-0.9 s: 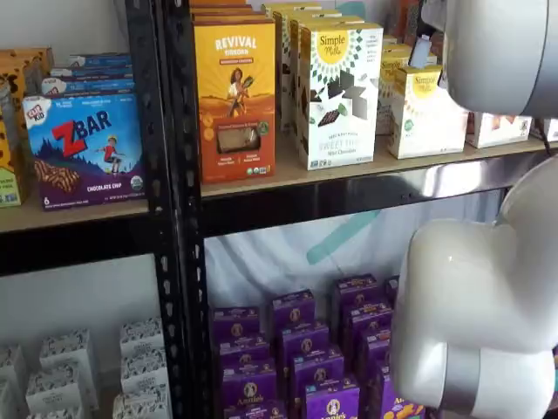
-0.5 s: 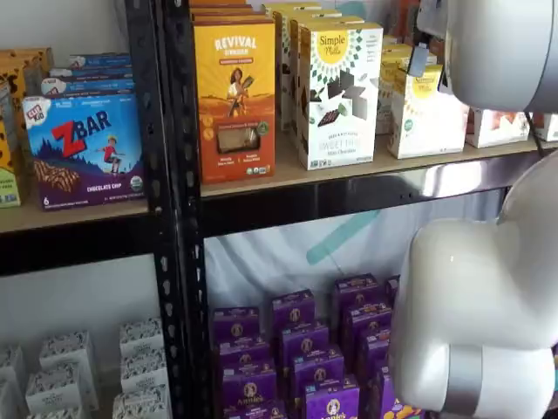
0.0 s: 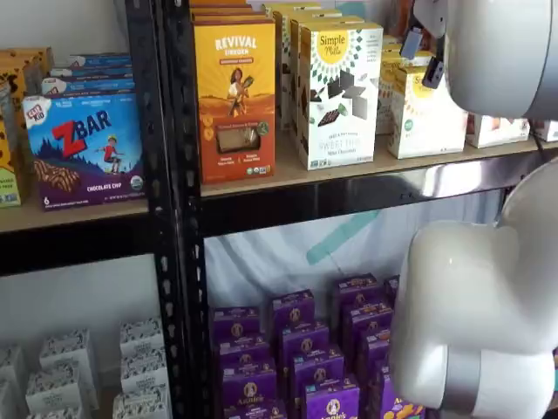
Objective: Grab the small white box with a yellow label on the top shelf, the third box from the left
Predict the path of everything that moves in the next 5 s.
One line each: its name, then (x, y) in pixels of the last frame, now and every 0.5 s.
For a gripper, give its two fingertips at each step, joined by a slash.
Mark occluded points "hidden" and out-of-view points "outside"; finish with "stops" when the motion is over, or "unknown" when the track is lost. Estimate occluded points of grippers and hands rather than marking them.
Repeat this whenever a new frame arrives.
small white box with yellow label: (429, 113) (429, 113) (429, 113) (429, 113) (429, 113) (430, 113) (431, 113) (432, 113) (432, 113) (440, 116) (446, 125)
robot gripper: (406, 58)/(430, 86) (405, 65)/(427, 94) (409, 70)/(432, 100) (412, 75)/(436, 107) (412, 77)/(432, 108) (413, 80)/(429, 108) (414, 83)/(426, 107) (416, 91)/(425, 107) (416, 94)/(424, 107) (425, 96)/(432, 109) (431, 104)/(439, 117)

